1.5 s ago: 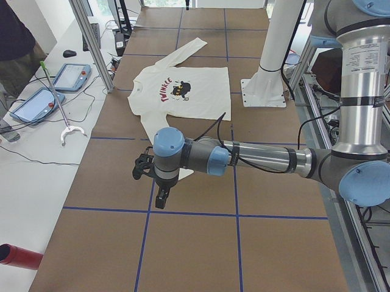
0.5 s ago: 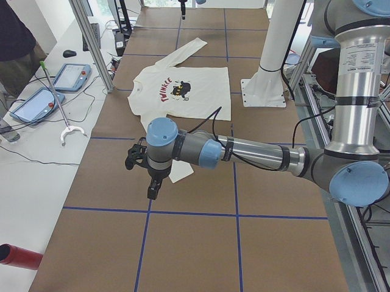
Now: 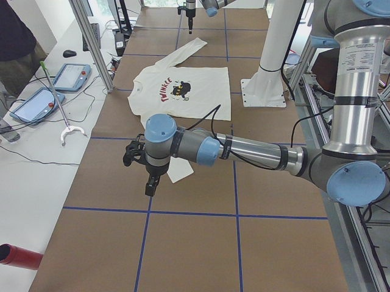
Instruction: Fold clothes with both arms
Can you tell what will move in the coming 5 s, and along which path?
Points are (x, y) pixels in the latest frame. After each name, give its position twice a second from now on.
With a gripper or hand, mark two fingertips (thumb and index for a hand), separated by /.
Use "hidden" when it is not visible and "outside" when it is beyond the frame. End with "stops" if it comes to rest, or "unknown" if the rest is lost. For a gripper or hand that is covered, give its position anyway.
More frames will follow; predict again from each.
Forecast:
robot's left gripper: (152, 193)/(160, 173) (152, 192)/(160, 172) (150, 190)/(158, 170) (150, 190)/(158, 170) (149, 190)/(158, 170) (149, 189)/(158, 169) (147, 187)/(156, 167) (145, 187)/(153, 167) (142, 188)/(151, 168) stops
robot's right gripper: (190, 34)/(190, 29) (196, 40)/(196, 35) (198, 42)/(198, 37) (199, 42)/(199, 38) (199, 39)/(199, 39) (193, 41)/(193, 41) (181, 48)/(181, 48) (158, 54)/(158, 54) (160, 84)/(160, 84) (162, 91)/(162, 91) (158, 93)/(158, 93)

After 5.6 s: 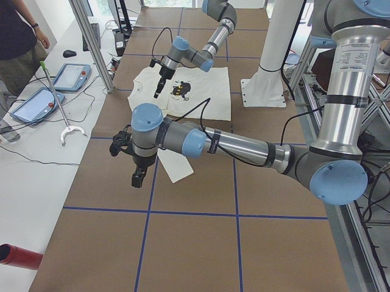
robot's left gripper: (139, 184)/(148, 165) (146, 179)/(150, 160) (164, 177)/(164, 158) (181, 172)/(176, 157) (183, 179)/(178, 165) (183, 182)/(178, 168) (185, 182)/(180, 167) (184, 180)/(181, 169) (183, 176)/(182, 173) (182, 170)/(182, 169) (179, 149)/(179, 148)
robot's right gripper: (155, 99)/(157, 95) (162, 90)/(165, 84) (167, 66)/(172, 59) (176, 50)/(178, 42) (178, 48)/(180, 40) stops

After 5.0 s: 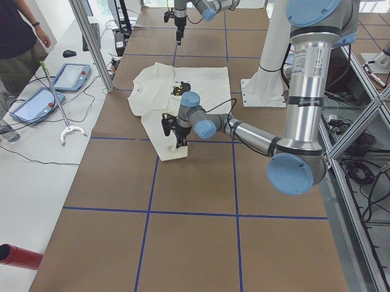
cream long-sleeve shirt: (176, 99) (177, 96) (178, 94) (179, 93) stops
robot's left gripper: (178, 146)/(178, 146) (165, 108)/(165, 107) (158, 70)/(158, 69) (176, 53)/(176, 53) (181, 58)/(181, 58) (192, 55)/(191, 50) (187, 65)/(185, 54) (184, 80)/(185, 69) (188, 89)/(191, 78) stops
robot's right gripper: (180, 46)/(182, 39) (186, 40)/(188, 33) (190, 38)/(193, 31) (191, 37)/(193, 30) (191, 37)/(193, 30) (190, 38)/(193, 30) (191, 40)/(194, 33) (202, 55)/(206, 49) (222, 69)/(225, 62) (229, 72)/(231, 65) (227, 73)/(230, 66)

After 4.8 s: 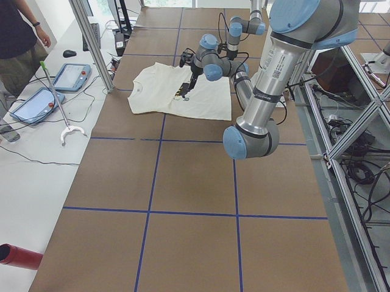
robot's left gripper: (190, 89)/(193, 77) (190, 89)/(193, 77) (190, 88)/(193, 76) (190, 88)/(193, 76) (190, 88)/(194, 76) (190, 88)/(194, 76) (190, 88)/(194, 76) (190, 88)/(194, 76) (194, 91)/(197, 80) (214, 107)/(212, 96) (220, 118)/(218, 107)
robot's right gripper: (229, 73)/(231, 66) (226, 73)/(229, 65) (225, 71)/(228, 64) (224, 73)/(227, 66) (223, 72)/(225, 66) (223, 72)/(225, 68) (224, 71)/(225, 69) (224, 70)/(224, 69) (223, 70)/(223, 70) (220, 68)/(221, 68) (219, 67)/(219, 67)

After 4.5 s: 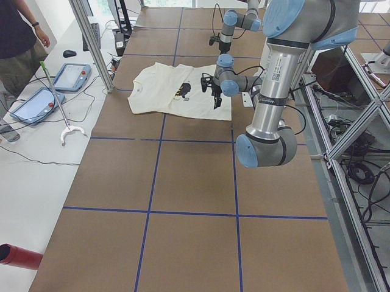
robot's left gripper: (214, 107)/(212, 95) (220, 118)/(217, 107) (225, 121)/(221, 111) (227, 124)/(224, 114) (230, 123)/(227, 115) (232, 122)/(229, 115) (232, 119)/(230, 114) (232, 119)/(230, 114) (233, 122)/(230, 113) stops

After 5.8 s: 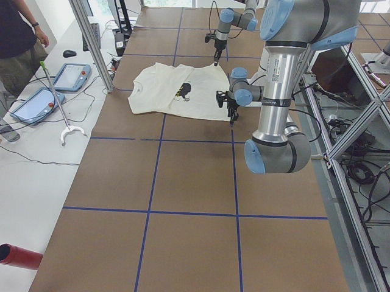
cream long-sleeve shirt: (180, 91) (180, 91) (180, 91) (183, 89) (189, 87) (202, 86) (199, 87) (193, 88) (187, 89) (183, 89) (181, 89)
bystander's hand: (43, 44)/(46, 47) (43, 44)/(46, 47) (43, 44)/(46, 47) (44, 43)/(47, 46) (45, 43)/(48, 46) (47, 43)/(50, 46) (49, 43)/(52, 46) (52, 43)/(55, 46) (54, 43)/(57, 46) (52, 44)/(55, 47) (50, 46)/(53, 49)
robot's left gripper: (232, 123)/(229, 116) (230, 120)/(229, 118) (229, 116)/(229, 115) (230, 106)/(230, 105) (241, 98)/(241, 98) (254, 94)/(254, 93) (251, 92)/(251, 91) (230, 90)/(230, 89) (206, 91)/(206, 90) (184, 97)/(184, 97) (171, 104)/(171, 104)
robot's right gripper: (216, 66)/(216, 66) (215, 66)/(216, 66) (215, 66)/(215, 66) (218, 62)/(218, 62) (227, 56)/(227, 56) (239, 52)/(239, 52) (233, 49)/(233, 49) (217, 47)/(217, 47) (196, 49)/(196, 49) (178, 50)/(179, 50) (164, 58)/(164, 57)

